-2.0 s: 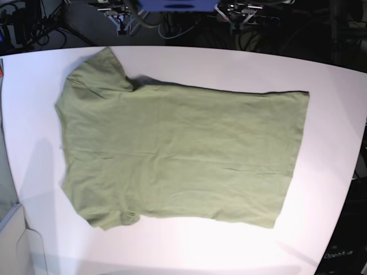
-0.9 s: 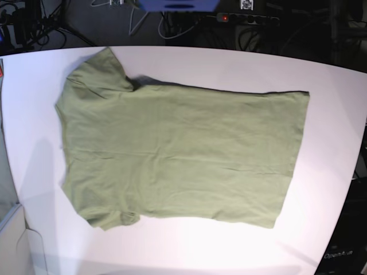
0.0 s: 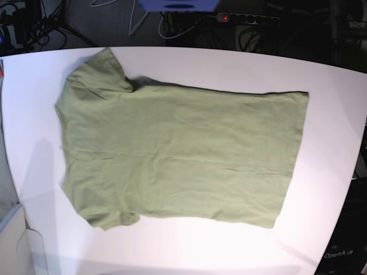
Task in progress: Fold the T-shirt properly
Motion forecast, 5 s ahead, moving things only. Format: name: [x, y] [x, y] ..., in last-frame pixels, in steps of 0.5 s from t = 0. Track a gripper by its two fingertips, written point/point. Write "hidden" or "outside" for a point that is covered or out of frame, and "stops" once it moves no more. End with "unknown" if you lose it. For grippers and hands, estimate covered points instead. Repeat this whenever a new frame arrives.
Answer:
robot's left gripper: outside outside [284, 16]/[283, 16] [301, 48]/[301, 48] [313, 73]/[313, 73] [325, 78]/[313, 79] [334, 79]/[322, 80] [341, 79]/[329, 81] [340, 78]/[329, 80] [333, 92]/[316, 93] [322, 98]/[307, 101]
robot's right gripper: outside outside [74, 14]/[73, 14] [69, 52]/[68, 52] [82, 72]/[59, 70] [101, 69]/[74, 66] [102, 67]/[76, 63] [105, 69]/[85, 66] [98, 69]/[97, 69] stops

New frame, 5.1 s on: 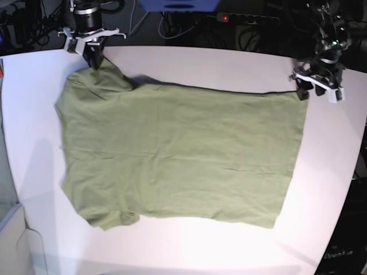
green T-shirt: [174, 149] [175, 149] [175, 150] [176, 151] [177, 156] [178, 164] [178, 171] stops
robot's left gripper: [315, 98]/[300, 101] [307, 105]/[292, 107] [300, 106]/[299, 107] [292, 107]/[291, 107] [300, 121]/[298, 121] [314, 144]/[313, 144] [313, 163]/[312, 164] [305, 182]/[304, 183] [303, 176]/[301, 176] [305, 185]/[302, 186] [314, 178]/[296, 182]
robot's right gripper: [95, 70]/[94, 70] [95, 70]/[94, 70] [95, 70]/[94, 70] [89, 90]/[88, 90] [89, 117]/[88, 117] [88, 155]/[87, 155] [90, 167]/[89, 167] [90, 172]/[89, 172] [89, 176]/[88, 176] [90, 171]/[89, 171] [102, 167]/[76, 165]

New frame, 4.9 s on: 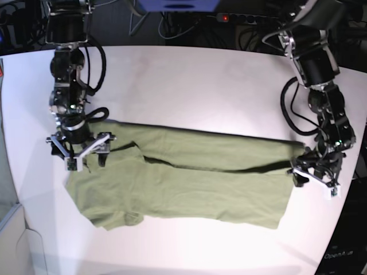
green T-shirt: [175, 173] [175, 173] [175, 173] [175, 173] [175, 173] [175, 173] [176, 170] [176, 154] [175, 130] [176, 116] [178, 112]
robot's left gripper: [315, 182]/[297, 186] [292, 178]/[291, 178] [295, 174]/[293, 174] [284, 159]/[282, 159] [286, 170]/[285, 170] [292, 181]/[291, 181] [289, 161]/[287, 161] [288, 125]/[286, 125] [288, 99]/[286, 99] [295, 84]/[294, 84] [301, 82]/[300, 82]
robot's right gripper: [103, 168]/[77, 166] [88, 158]/[88, 158] [90, 153]/[89, 153] [90, 153]/[90, 153] [90, 151]/[90, 151] [88, 151]/[87, 151] [88, 143]/[88, 143] [86, 126]/[85, 126] [78, 102]/[78, 102] [78, 86]/[77, 86] [78, 86]/[77, 86]

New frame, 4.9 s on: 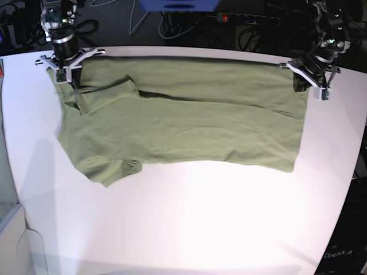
green T-shirt: [177, 113] [181, 111] stops
robot's left gripper: [298, 83]/[297, 83] [303, 85]/[302, 85] [305, 89]/[304, 89] [301, 88]/[300, 88] [307, 100]/[305, 99] [325, 121]/[310, 122] [319, 129]/[305, 131] [319, 131]/[305, 133] [320, 131]/[306, 133] [334, 156]/[315, 160] [313, 170]/[294, 172]
robot's right gripper: [78, 86]/[77, 86] [77, 88]/[76, 88] [72, 92]/[72, 92] [74, 95]/[73, 95] [72, 102]/[71, 102] [85, 174]/[70, 178] [99, 195]/[83, 199] [114, 176]/[99, 180] [115, 176]/[113, 176] [110, 176]/[109, 176] [111, 174]/[109, 174]

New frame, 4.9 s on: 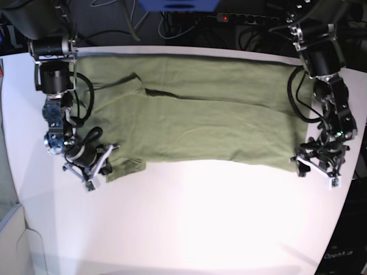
green T-shirt: [183, 112] [183, 112] [183, 112] [183, 110] [184, 108] [184, 106] [184, 93] [183, 89] [183, 87] [183, 85] [183, 84]
robot's left gripper: [320, 172]/[300, 175] [306, 167]/[287, 170] [296, 170]/[279, 173] [287, 169]/[286, 170] [294, 163]/[292, 163] [296, 152]/[294, 152] [305, 132]/[304, 132] [306, 122]/[304, 122] [315, 129]/[313, 129] [312, 120]/[311, 120] [311, 112]/[310, 112]
robot's right gripper: [111, 174]/[110, 174] [114, 174]/[113, 174] [115, 173]/[113, 174] [114, 172]/[113, 173] [108, 164]/[107, 165] [101, 153]/[100, 154] [104, 122]/[102, 123] [96, 105]/[94, 106] [93, 99]/[92, 100] [94, 90]/[93, 91] [93, 86]/[92, 87]

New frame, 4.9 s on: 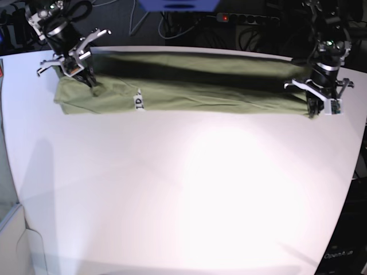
green T-shirt: [183, 84] [184, 83] [184, 83] [184, 83] [184, 83] [184, 83] [184, 84] [183, 86] [181, 90] [180, 94] [180, 95]
robot's left gripper: [312, 115]/[311, 115] [301, 109]/[300, 109] [320, 97]/[305, 95] [335, 77]/[320, 76] [358, 94]/[344, 98] [324, 113]/[309, 114] [310, 96]/[295, 96] [309, 103]/[295, 104] [311, 102]/[297, 102] [325, 111]/[310, 111] [315, 95]/[301, 96]
robot's right gripper: [93, 87]/[92, 88] [96, 84]/[89, 87] [100, 82]/[85, 90] [87, 85]/[71, 92] [83, 84]/[73, 89] [80, 83]/[76, 85] [80, 84]/[76, 85] [80, 86]/[77, 88] [77, 100]/[74, 101] stops

